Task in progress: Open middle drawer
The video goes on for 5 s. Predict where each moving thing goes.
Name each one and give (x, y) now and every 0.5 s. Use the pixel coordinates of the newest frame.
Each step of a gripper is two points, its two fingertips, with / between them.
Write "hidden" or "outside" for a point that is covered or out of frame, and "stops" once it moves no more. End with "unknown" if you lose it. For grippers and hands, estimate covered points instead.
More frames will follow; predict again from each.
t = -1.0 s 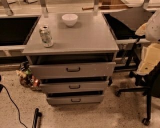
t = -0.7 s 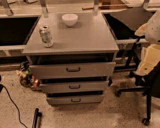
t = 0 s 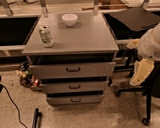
robot gripper with yellow fingers: (127, 46)/(132, 84) (121, 54)/(127, 90) (116, 58)/(123, 93) (110, 66)/(117, 100) (102, 77)/(111, 107) (99, 81)/(108, 110) (96, 86)/(105, 112) (96, 86)/(103, 111) (96, 85)/(102, 109) (93, 82)/(99, 105) (90, 80)/(97, 102)

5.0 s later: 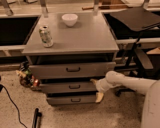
gray drawer with black handle: (74, 85) (74, 85) (74, 85) (74, 86) (74, 88) (74, 91) (74, 91) (74, 91) (74, 91) (74, 92) (74, 94)
robot gripper with yellow fingers: (90, 80)/(97, 102) (89, 80)/(95, 101) (88, 81)/(92, 99) (88, 83)/(90, 98) (88, 87)/(90, 98) (89, 91)/(90, 98) (89, 93)/(90, 98) (88, 92)/(93, 104) (89, 90)/(97, 113) (89, 93)/(95, 112) (91, 95)/(96, 112)

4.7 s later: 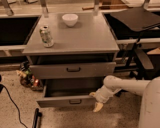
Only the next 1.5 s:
gray drawer with black handle: (74, 93) (74, 95) (74, 97) (74, 98)
robot gripper with yellow fingers: (90, 95)/(94, 111) (92, 96)/(97, 112) (95, 96)/(100, 112) (97, 97)/(102, 113)

